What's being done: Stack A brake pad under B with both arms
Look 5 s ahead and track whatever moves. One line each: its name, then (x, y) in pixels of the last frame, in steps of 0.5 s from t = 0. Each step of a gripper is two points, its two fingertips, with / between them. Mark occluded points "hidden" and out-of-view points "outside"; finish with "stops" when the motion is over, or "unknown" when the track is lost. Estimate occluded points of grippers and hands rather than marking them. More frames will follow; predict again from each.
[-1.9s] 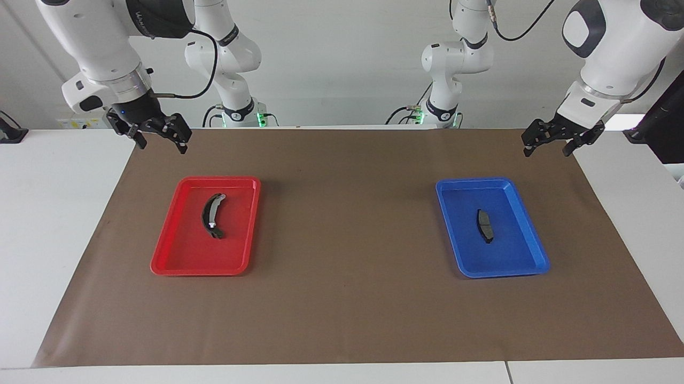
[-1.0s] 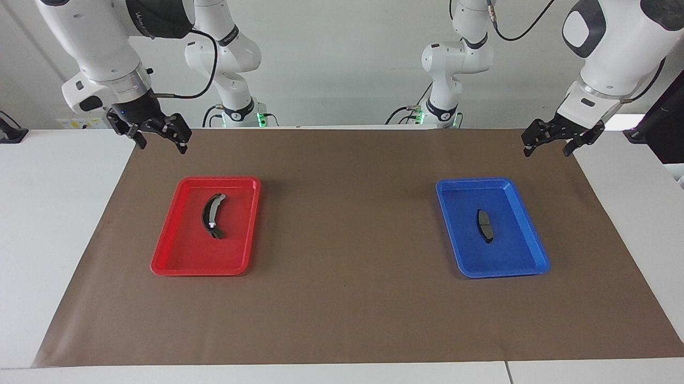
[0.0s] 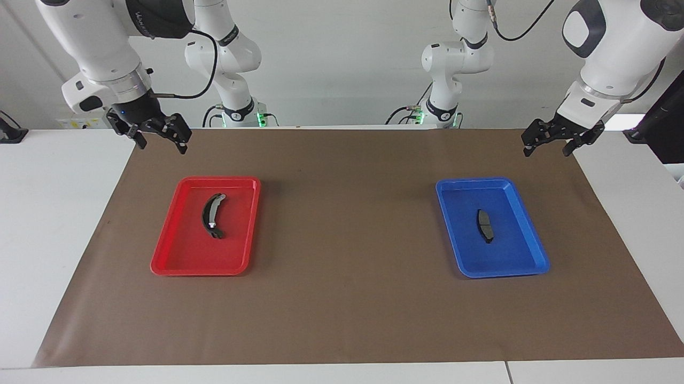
small flat dark brake pad: (485, 225) (485, 225) (485, 225) (485, 225) (485, 225) (482, 221) (398, 228) (360, 232) stops
robot's left gripper: (532, 152)/(568, 150) (526, 170)/(562, 169) (496, 212)/(526, 211) (479, 226)/(508, 226) (481, 226)/(494, 226) (481, 220)/(493, 220) (390, 228)/(403, 227) (354, 232)/(367, 232) (358, 229)/(387, 228) (449, 206)/(481, 203) (517, 173)/(551, 169)
robot's right gripper: (144, 145)/(182, 150) (144, 145)/(182, 150) (144, 145)/(182, 150) (144, 145)/(182, 150) (144, 145)/(182, 150) (144, 145)/(182, 150) (149, 156)/(186, 160) (178, 200)/(211, 200) (190, 216)/(220, 214) (196, 217)/(224, 215) (205, 219)/(218, 217)

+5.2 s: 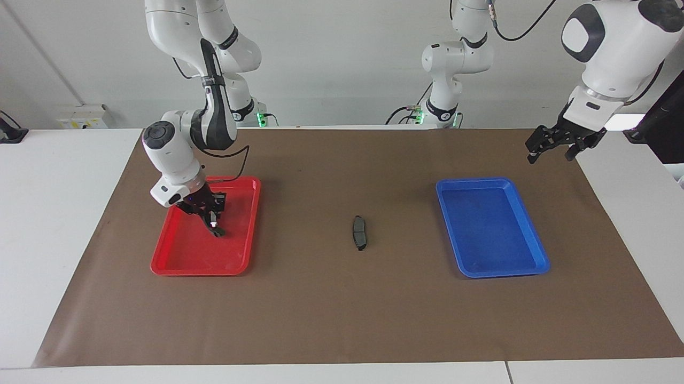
curved black and grey brake shoe: (213, 215) (248, 216) (308, 221) (340, 224) (352, 226) (356, 227) stops
robot's right gripper: (205, 218)/(218, 217) (237, 216)/(251, 216) (299, 221)/(313, 221) (330, 226)/(343, 226) (342, 229)/(355, 229) (345, 229)/(358, 229) (346, 230)/(359, 230) (346, 232)/(360, 232) (338, 230)/(367, 228) (275, 228)/(309, 230) (198, 207)/(235, 211)

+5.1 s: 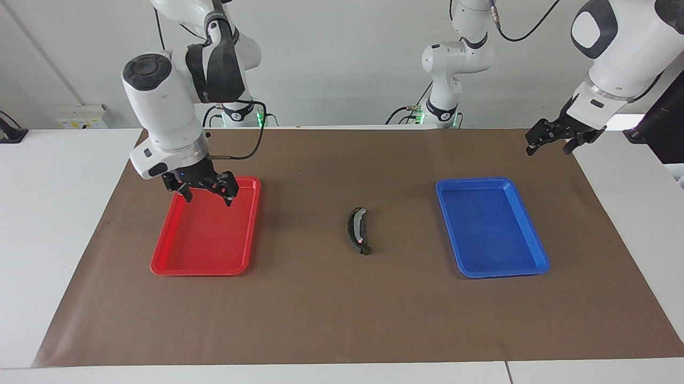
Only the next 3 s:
robot's right gripper: (190, 199)/(226, 203) (156, 157)/(193, 163) (135, 143)/(172, 150) (137, 143)/(174, 148) (143, 143)/(180, 147) stops

